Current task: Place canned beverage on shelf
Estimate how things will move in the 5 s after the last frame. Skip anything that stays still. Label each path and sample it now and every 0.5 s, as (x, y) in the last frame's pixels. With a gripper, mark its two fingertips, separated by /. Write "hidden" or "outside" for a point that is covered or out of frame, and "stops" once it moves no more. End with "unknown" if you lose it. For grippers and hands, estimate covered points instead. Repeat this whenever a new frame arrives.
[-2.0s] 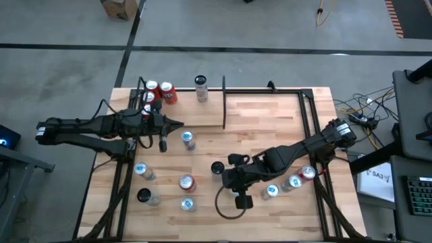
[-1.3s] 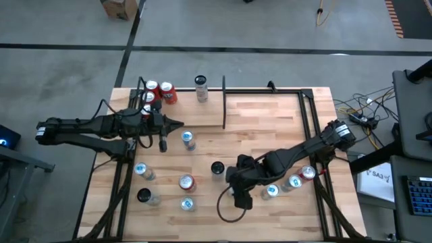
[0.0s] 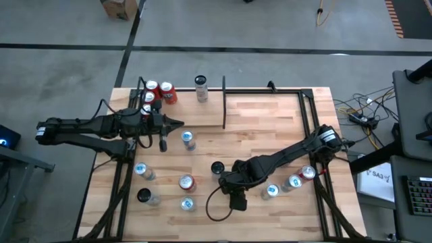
slim silver and blue can: (233, 191) (229, 180) (214, 145) (198, 111) (203, 109) stops
robot's left gripper: (184, 123)/(184, 123) (184, 121)/(184, 121) (176, 111)/(176, 111) (173, 112)/(173, 112) (167, 102)/(167, 102) (167, 102)/(167, 102) (166, 99)/(166, 99) (166, 99)/(166, 99) (166, 99)/(166, 99) (166, 99)/(166, 99) (173, 110)/(173, 110)
robot's right gripper: (234, 196)/(235, 186) (233, 194)/(233, 182) (210, 140)/(211, 129) (200, 113)/(202, 104) (204, 118)/(206, 109) (206, 114)/(209, 106) (206, 115)/(210, 106) (205, 116)/(209, 107) (202, 114)/(207, 103) (202, 109)/(207, 98) (211, 99)/(212, 95)

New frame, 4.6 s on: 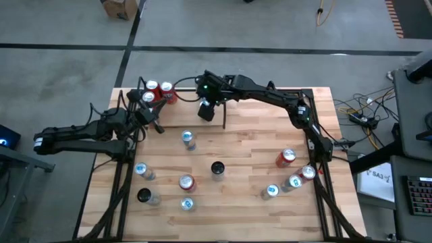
robot's left gripper: (166, 99)/(166, 99) (176, 122)/(176, 122) (174, 117)/(174, 117) stops
robot's right gripper: (202, 107)/(207, 97) (211, 99)/(212, 98) (210, 103)/(210, 103) (210, 107)/(210, 106) (211, 113)/(211, 113) (202, 115)/(202, 115) (201, 106)/(201, 106) (206, 103)/(206, 102) (206, 106)/(206, 106) (211, 109)/(211, 109) (200, 112)/(200, 112)

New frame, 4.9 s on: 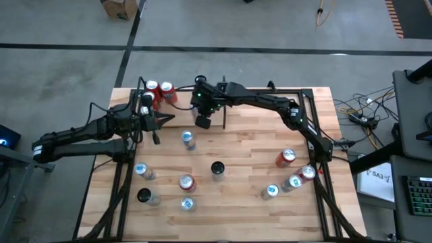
slim silver and blue can: (197, 111) (195, 110) (195, 111) (194, 111) (194, 110) (194, 109) (194, 107) (193, 107) (192, 108) stops
robot's left gripper: (175, 115)/(175, 115) (175, 115)/(175, 115) (175, 115)/(175, 115) (175, 115)/(175, 115) (175, 115)/(175, 115) (175, 115)/(175, 115) (175, 115)/(175, 115) (175, 115)/(175, 115) (183, 115)/(183, 115) (187, 113)/(187, 113) (184, 107)/(184, 107)
robot's right gripper: (199, 111)/(199, 111) (203, 105)/(203, 104) (201, 102)/(201, 102) (198, 109)/(198, 109) (190, 113)/(190, 113) (191, 106)/(191, 106) (198, 92)/(198, 92) (197, 101)/(197, 101) (203, 100)/(203, 100) (197, 101)/(197, 101) (194, 107)/(194, 107)

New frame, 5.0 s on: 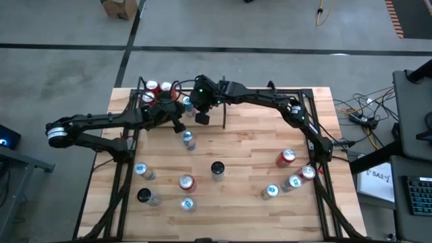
slim silver and blue can: (189, 107) (189, 107) (189, 106) (190, 105) (190, 103) (190, 103) (190, 103) (189, 101) (189, 97) (190, 94) (190, 93)
robot's left gripper: (184, 107)/(184, 107) (182, 109)/(182, 109) (180, 101)/(180, 101) (181, 101)/(181, 101) (180, 108)/(180, 108) (186, 116)/(186, 116) (190, 111)/(190, 111) (188, 104)/(188, 104) (186, 99)/(186, 99) (187, 96)/(187, 96) (187, 92)/(187, 92)
robot's right gripper: (194, 107)/(194, 107) (194, 108)/(195, 108) (186, 107)/(186, 107) (185, 104)/(185, 104) (193, 102)/(193, 101) (217, 97)/(216, 97) (224, 90)/(224, 90) stops

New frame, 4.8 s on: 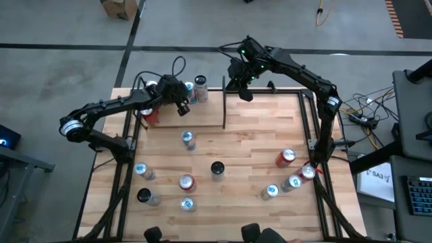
robot's left gripper: (187, 94)/(187, 94) (187, 92)/(187, 92) (185, 94)/(185, 94) (188, 108)/(188, 108) (189, 113)/(189, 113) (186, 111)/(186, 111) stops
robot's right gripper: (226, 90)/(226, 90) (227, 91)/(227, 91) (226, 92)/(226, 92) (224, 113)/(224, 113) (231, 142)/(231, 141) (247, 156)/(247, 156) (274, 150)/(274, 150) (288, 150)/(288, 149) (284, 150)/(292, 148) (281, 157)/(296, 151) (281, 158)/(294, 152)

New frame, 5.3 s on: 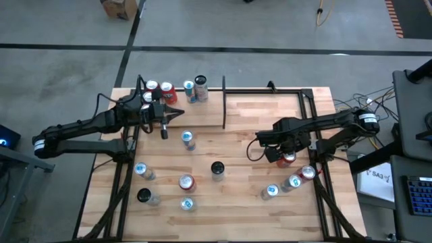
red soda can: (286, 159) (247, 129) (217, 112) (208, 109) (207, 108) (203, 108) (188, 111) (173, 113) (165, 114) (163, 112) (164, 110)
robot's left gripper: (184, 111)/(184, 111) (190, 111)/(190, 111) (192, 110)/(193, 118) (198, 103)/(201, 122) (205, 99)/(210, 116) (208, 101)/(212, 114) (196, 97)/(201, 111) (174, 103)/(177, 118) (165, 103)/(169, 118) (165, 102)/(170, 118) (171, 99)/(175, 115)
robot's right gripper: (281, 158)/(293, 153) (244, 124)/(254, 118) (215, 115)/(224, 105) (209, 112)/(217, 102) (210, 111)/(218, 101) (209, 112)/(218, 101) (209, 104)/(216, 88) (194, 111)/(195, 91) (175, 121)/(174, 99) (166, 124)/(165, 102) (166, 121)/(166, 98)

